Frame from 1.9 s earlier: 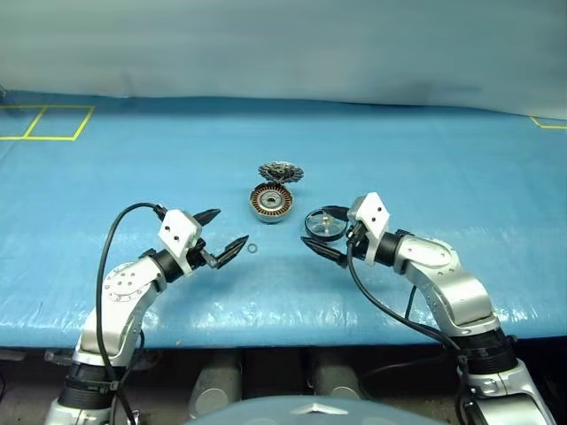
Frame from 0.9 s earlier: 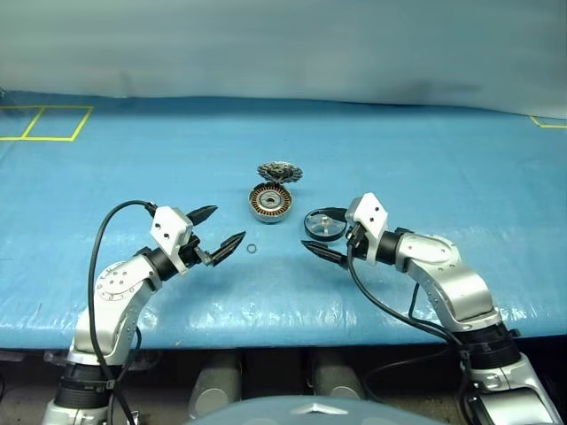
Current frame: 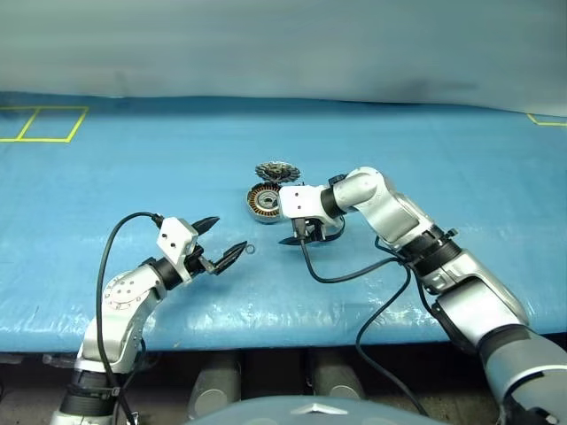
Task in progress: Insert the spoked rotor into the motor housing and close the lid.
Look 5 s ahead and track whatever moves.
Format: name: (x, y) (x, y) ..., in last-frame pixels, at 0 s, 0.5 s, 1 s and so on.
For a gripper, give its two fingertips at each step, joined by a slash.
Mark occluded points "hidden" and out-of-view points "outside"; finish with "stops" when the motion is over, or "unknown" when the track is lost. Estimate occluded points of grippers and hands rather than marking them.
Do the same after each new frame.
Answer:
motor housing with copper coils: (268, 203) (267, 203) (266, 204) (273, 219) (280, 234) (280, 246) (271, 248) (265, 248) stops
round circuit board lid: (278, 172) (276, 172) (275, 172) (286, 189) (298, 207) (298, 218) (288, 219) (281, 218) (269, 218) stops
small metal washer: (250, 249) (249, 249) (248, 249) (249, 249) (250, 249) (247, 249) (238, 251) (235, 253) (234, 254) hidden (240, 253)
spoked rotor: (324, 225) (323, 225) (322, 225) (322, 225) (322, 224) (319, 225) (309, 224) (305, 225) (305, 225) (310, 225) (312, 226)
left gripper: (220, 218)/(247, 241) (216, 223)/(244, 246) (213, 228)/(242, 250) (210, 226)/(240, 248) (207, 224)/(237, 246) (207, 223)/(238, 245) (205, 229)/(236, 249) (204, 229)/(235, 249) (203, 227)/(235, 247) (210, 224)/(240, 246) (216, 222)/(242, 248)
right gripper: (291, 215)/(278, 243) (283, 203)/(274, 237) (277, 193)/(269, 231) (281, 204)/(276, 244) (284, 216)/(283, 258) (282, 225)/(285, 268) (273, 226)/(277, 270) (268, 225)/(271, 271) (266, 229)/(263, 279) (264, 229)/(265, 278) (289, 231)/(282, 266)

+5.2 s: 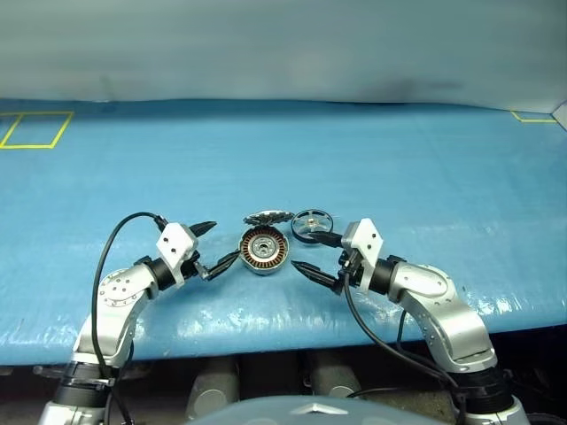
small metal washer: (240, 253) (240, 253) (242, 252) (241, 253) (241, 254) (237, 256) (228, 254) (240, 240) (265, 249) stops
left gripper: (217, 222)/(241, 251) (221, 232)/(241, 262) (231, 228)/(247, 260) (237, 239)/(249, 263) (241, 247)/(248, 264) (239, 252)/(243, 263) (228, 249)/(234, 259) (239, 235)/(245, 244) (263, 243)/(267, 254) (261, 238)/(267, 256) (260, 230)/(269, 257)

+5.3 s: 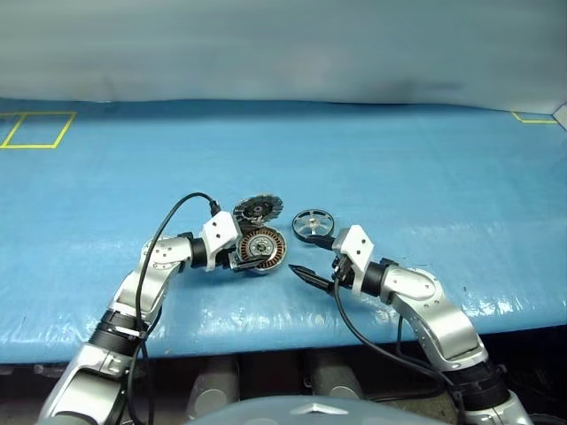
left gripper: (260, 225)/(270, 257) (260, 241)/(266, 270) (255, 235)/(268, 262) (260, 235)/(268, 251) (265, 237)/(267, 243) (265, 242)/(267, 246) (263, 238)/(265, 243) (265, 243)/(267, 248) (263, 240)/(264, 244) (257, 232)/(259, 236) (255, 231)/(257, 236)
right gripper: (305, 237)/(288, 265) (298, 236)/(286, 254) (290, 240)/(286, 247) stops

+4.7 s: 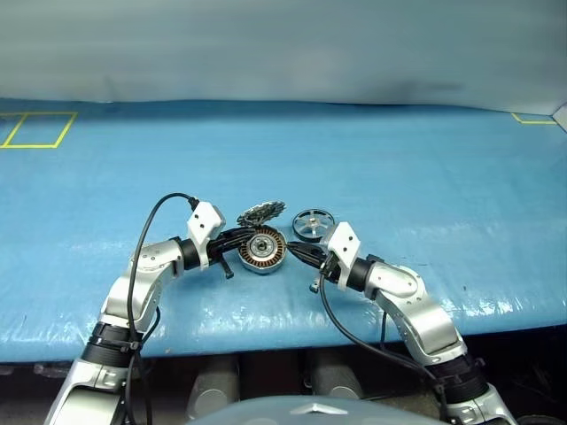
left gripper: (255, 228)/(257, 233) (256, 233)/(258, 238) (258, 237)/(261, 243) (261, 230)/(263, 235) (264, 228)/(266, 232) (266, 233)/(268, 237) (268, 238)/(270, 242) (261, 239)/(263, 244) (249, 241)/(251, 246) stops
right gripper: (288, 242)/(285, 245) (287, 243)/(285, 247) (286, 243)/(284, 247) (285, 243)/(283, 248) (285, 244)/(283, 248) (285, 245)/(283, 248) (284, 245)/(283, 249) (293, 234)/(288, 240) (306, 215)/(298, 226) (317, 213)/(307, 225) (322, 223)/(312, 235)

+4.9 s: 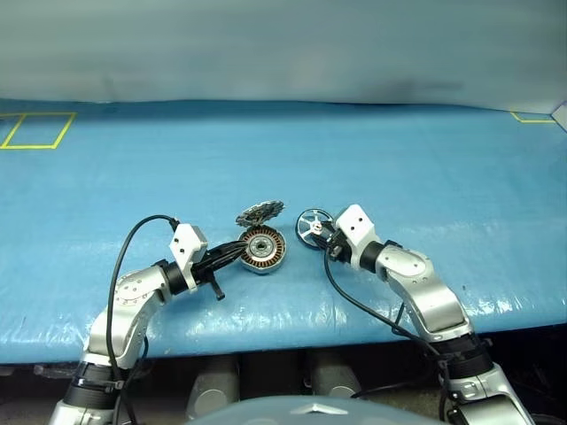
spoked rotor: (315, 228) (315, 229) (312, 225) (311, 228) (309, 229) (310, 228) (312, 226) (314, 225) (309, 230) (305, 231) (303, 231)

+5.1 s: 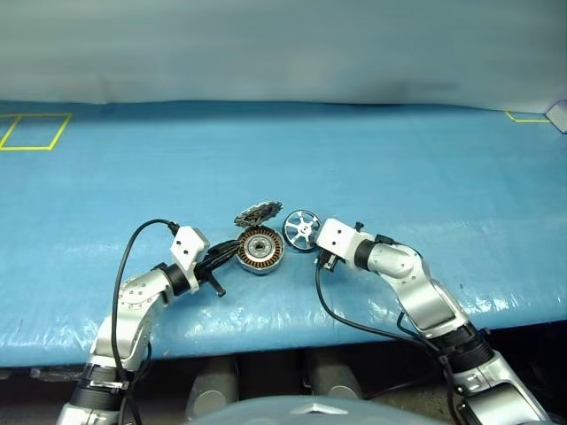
spoked rotor: (303, 231) (301, 233) (301, 236) (279, 232) (269, 239) (267, 241) (264, 244) stops
right gripper: (319, 229)/(313, 241) (318, 235)/(314, 240) (314, 236)/(311, 242) (293, 235)/(291, 241) (283, 240)/(280, 246) (284, 237)/(279, 248) (284, 233)/(277, 252) (277, 232)/(271, 246) (271, 229)/(269, 233) (295, 214)/(293, 217) (291, 186)/(289, 189)

